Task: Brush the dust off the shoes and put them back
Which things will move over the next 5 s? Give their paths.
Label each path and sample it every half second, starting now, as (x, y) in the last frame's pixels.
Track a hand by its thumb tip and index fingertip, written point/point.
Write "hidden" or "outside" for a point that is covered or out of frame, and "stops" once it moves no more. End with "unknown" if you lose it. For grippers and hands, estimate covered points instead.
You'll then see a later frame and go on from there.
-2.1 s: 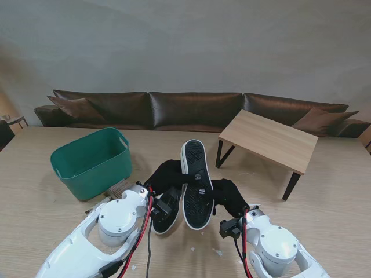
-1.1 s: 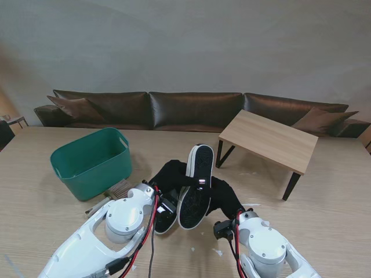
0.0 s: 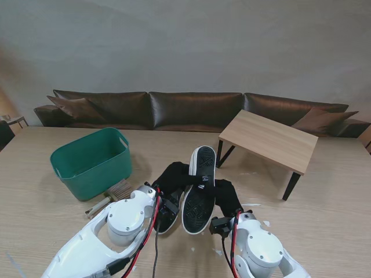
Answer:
sneaker with black sole and white rim: (199, 191) (199, 190) (202, 191) (206, 199) (207, 205) (207, 205) (206, 204) (206, 203) (206, 206) (205, 207) (205, 209)
left hand: (208, 179)/(201, 170) (205, 177)/(200, 167) (194, 167)/(194, 159) (182, 164)/(181, 153) (174, 169)/(173, 160) (170, 171)/(169, 162) (166, 171)/(166, 162) (165, 170)/(163, 162) stops
right hand: (199, 186)/(205, 183) (199, 184)/(205, 181) (201, 184)/(208, 182) (202, 192)/(210, 188) (202, 198)/(211, 194) (202, 197)/(212, 194) (202, 196)/(213, 194) (203, 196)/(214, 193) (203, 198)/(215, 194) stops

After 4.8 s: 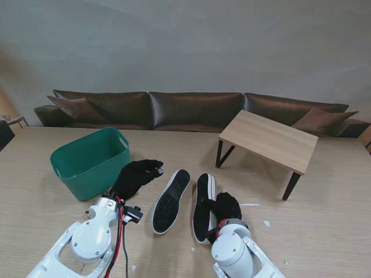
sneaker with black sole and white rim: (205, 209) (205, 209) (205, 209) (205, 209) (204, 208) (204, 208) (204, 208) (209, 208) (213, 207) stops
right hand: (201, 200)/(216, 195) (202, 199)/(216, 194) (202, 198)/(216, 193) (202, 197)/(216, 193) (202, 198)/(215, 193) (200, 198)/(213, 192) (202, 198)/(216, 191) (210, 201)/(221, 189) (216, 201)/(224, 186) (217, 200)/(224, 183) (218, 198)/(224, 179)

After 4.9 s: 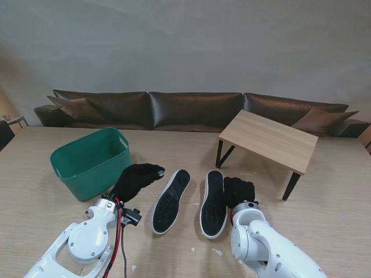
left hand: (164, 173)/(165, 169) (164, 172)/(164, 169) (164, 172)/(164, 169) (164, 173)/(164, 170) (164, 176)/(165, 173) (158, 182)/(156, 176) (142, 191)/(138, 182) (124, 202)/(117, 192) (111, 210)/(102, 199) (108, 214)/(99, 202) (109, 214)/(100, 201)
right hand: (218, 199)/(224, 180) (219, 197)/(225, 177) (220, 195)/(227, 174) (213, 189)/(219, 173) (211, 188)/(216, 173) (212, 188)/(217, 174) (211, 189)/(215, 175) (209, 191)/(214, 176) stops

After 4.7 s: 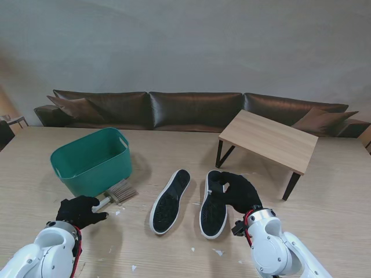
brush with white handle and brown bristles: (114, 196) (114, 195) (114, 195) (114, 195) (115, 196) (117, 198) (120, 201) (122, 202) (126, 203) (128, 196) (137, 179)
left hand: (108, 215)/(99, 202) (110, 214)/(101, 201) (111, 212)/(103, 199) (110, 211)/(104, 197) (111, 210)/(105, 197) (113, 211)/(108, 196) (113, 211)/(113, 194) (114, 212)/(116, 193) (119, 215)/(118, 196) (126, 200)/(120, 185) (134, 184)/(127, 171)

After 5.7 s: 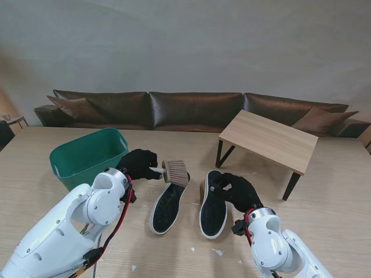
brush with white handle and brown bristles: (166, 172) (162, 182) (152, 202) (147, 213) (160, 188) (171, 170) (168, 177) (158, 191) (150, 207) (157, 202) (179, 183)
left hand: (162, 176)/(157, 164) (159, 186)/(155, 173) (146, 204)/(144, 189) (141, 216)/(139, 200) (153, 193)/(150, 178) (165, 175)/(161, 162) (164, 181)/(160, 169) (153, 194)/(150, 181) (143, 210)/(141, 195) (150, 206)/(148, 191) (171, 188)/(168, 174)
right hand: (210, 188)/(213, 179) (210, 188)/(213, 179) (210, 188)/(213, 179) (210, 189)/(213, 180) (210, 189)/(213, 180) (210, 189)/(213, 180) (210, 189)/(213, 180) (209, 189)/(213, 181) (209, 189)/(213, 181) (212, 187)/(216, 179) (219, 181)/(222, 173)

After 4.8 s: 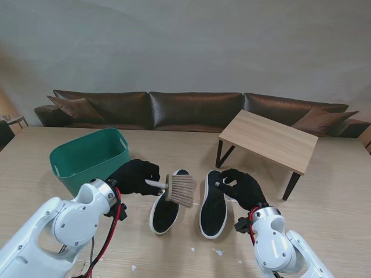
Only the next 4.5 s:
brush with white handle and brown bristles: (170, 188) (192, 176) (197, 172) (197, 179) (192, 192) (187, 204) (190, 200) (200, 173) (205, 175) (201, 189)
left hand: (162, 192)/(159, 178) (187, 181)/(182, 168) (192, 177)/(187, 165) (191, 183)/(188, 171) (186, 195)/(185, 181) (181, 206)/(180, 191) (183, 203)/(182, 188) (193, 176)/(190, 164) (199, 178)/(196, 165) (194, 191)/(192, 178)
right hand: (216, 184)/(220, 176) (223, 176)/(226, 168) stops

